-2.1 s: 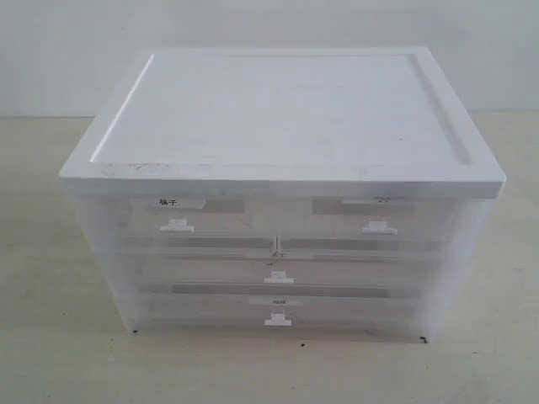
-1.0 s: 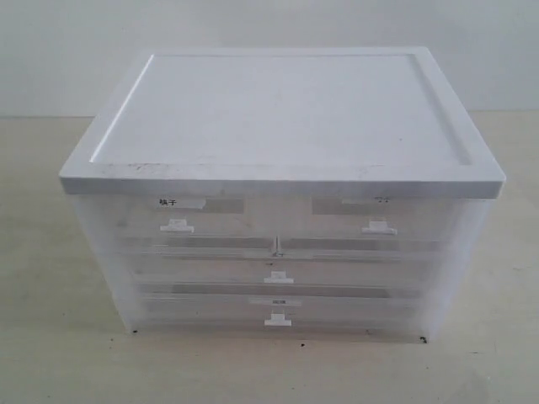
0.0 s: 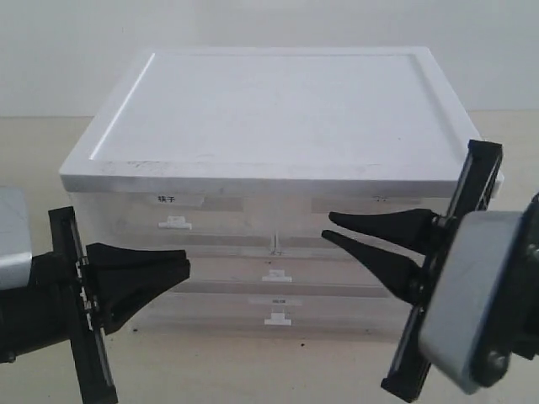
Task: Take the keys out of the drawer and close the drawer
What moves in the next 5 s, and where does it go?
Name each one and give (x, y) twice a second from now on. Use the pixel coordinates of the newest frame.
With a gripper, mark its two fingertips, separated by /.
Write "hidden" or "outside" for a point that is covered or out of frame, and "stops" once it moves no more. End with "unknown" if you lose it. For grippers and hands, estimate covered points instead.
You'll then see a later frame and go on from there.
robot's left gripper: (186, 260)/(188, 264) (183, 251)/(184, 254) (184, 253)/(185, 257) (177, 239)/(179, 243) (176, 237)/(178, 240) (176, 236)/(178, 240) (176, 236)/(178, 240) (176, 237)/(178, 240) (178, 240)/(180, 243) (179, 241)/(181, 245) (181, 245)/(183, 248)
robot's right gripper: (331, 231)/(334, 223) (322, 257)/(325, 234) (359, 285)/(364, 242) (393, 257)/(406, 205) (384, 262)/(391, 211) (375, 236)/(379, 201) (384, 229)/(384, 226) (380, 256)/(381, 255) (390, 274)/(409, 219) (376, 280)/(380, 239) (380, 257)/(387, 217)

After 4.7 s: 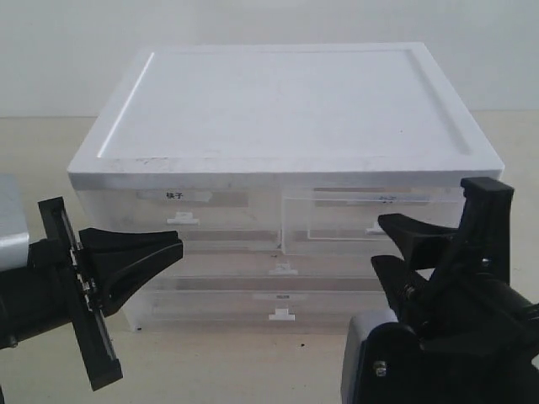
small clear plastic drawer: (381, 209) (380, 206) (380, 205) (380, 205) (382, 207) (383, 209) (383, 209) (383, 209) (382, 206) (380, 197) (386, 195)
robot's right gripper: (382, 258)/(388, 218) (391, 248)/(398, 209) (386, 246)/(393, 207) (394, 231)/(395, 227) (390, 265)/(390, 264) (393, 283)/(406, 236) (340, 232)/(359, 198) (404, 272)/(416, 240) (392, 258)/(398, 217) (387, 241)/(392, 201) (396, 211)/(396, 209)

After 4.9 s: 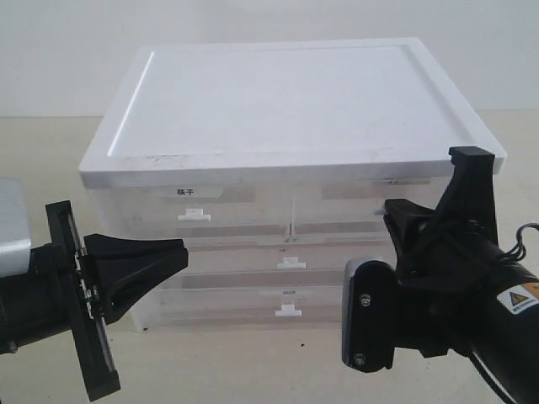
small clear plastic drawer: (385, 193) (392, 207) (399, 221) (403, 229) stops
robot's left gripper: (185, 250)/(186, 254) (185, 250)/(186, 254) (185, 250)/(186, 254) (185, 250)/(186, 254) (185, 250)/(186, 254) (187, 256)/(189, 260) (190, 264)/(191, 267) (192, 271)/(194, 275) stops
robot's right gripper: (395, 212)/(395, 210) (405, 239)/(405, 238) (416, 281)/(417, 280) (320, 402)/(330, 338) outside outside stops

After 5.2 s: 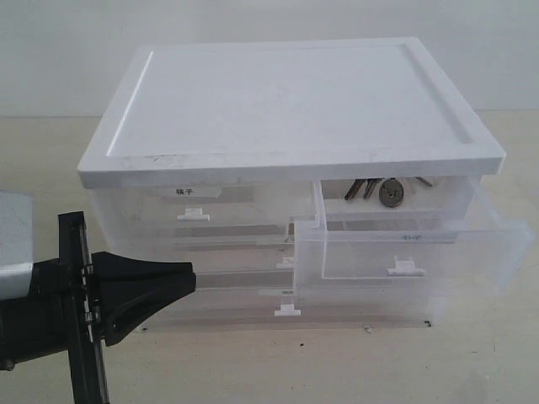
small clear plastic drawer: (403, 229) (403, 229) (403, 229) (403, 229) (403, 229) (403, 229) (403, 229) (403, 229) (403, 229) (403, 230) (401, 242)
robot's right gripper: outside outside outside outside outside outside outside outside (414, 176)/(446, 134) (416, 285)/(419, 215) (431, 268)/(433, 232)

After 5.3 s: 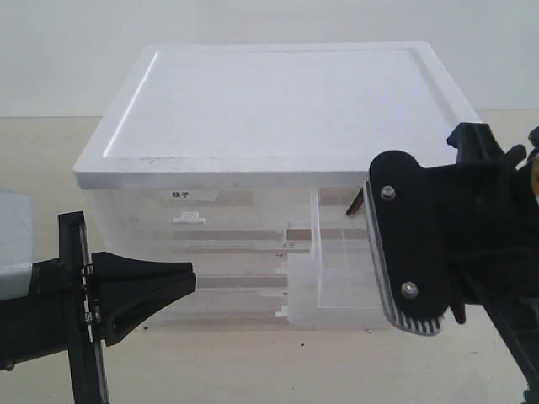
white plastic drawer cabinet: (289, 184) (290, 189) (290, 189) (292, 187) (297, 184) (300, 182) (301, 181) (302, 179) (305, 176) stops
small clear plastic drawer: (400, 248) (418, 274) (413, 274) (415, 272) (426, 267) (434, 261) (439, 259) (442, 254) (446, 247) stops
bunch of keys with blue fob: (386, 189) (400, 212) (397, 212) (398, 210) (403, 204) (408, 197) (411, 195) (413, 191) (414, 186) stops
robot's right gripper: (438, 296)/(437, 293) (473, 326)/(470, 319) (427, 298)/(429, 215) (387, 277)/(434, 230) (397, 238)/(454, 211) (378, 230)/(409, 215) (411, 233)/(411, 232) (384, 228)/(454, 198) (385, 202)/(419, 190) (406, 230)/(409, 228) (419, 203)/(422, 202)

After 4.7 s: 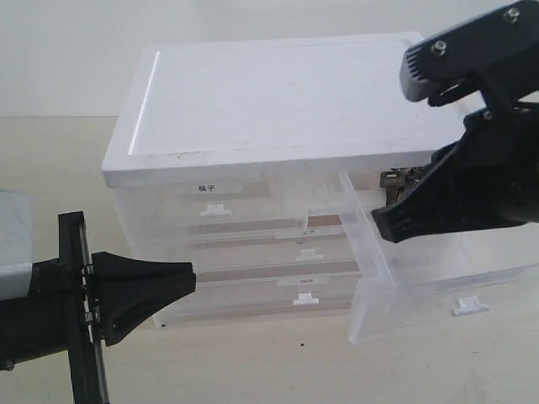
small clear plastic drawer: (451, 244) (450, 248) (459, 251) (461, 252) (456, 250) (457, 263) (459, 280) (466, 273) (459, 272) stops
bunch of keys with blue fob: (416, 183) (417, 186) (421, 189) (422, 190) (421, 190) (426, 201) (433, 215) stops
robot's right gripper: (431, 176)/(434, 174) (415, 234)/(417, 232) (440, 186)/(443, 185) (448, 352)/(458, 265) (459, 324)/(460, 269) (433, 340)/(432, 335) (463, 349)/(461, 342) (495, 365)/(477, 284) (454, 279)/(478, 196) (416, 214)/(477, 176) (408, 203)/(465, 185)

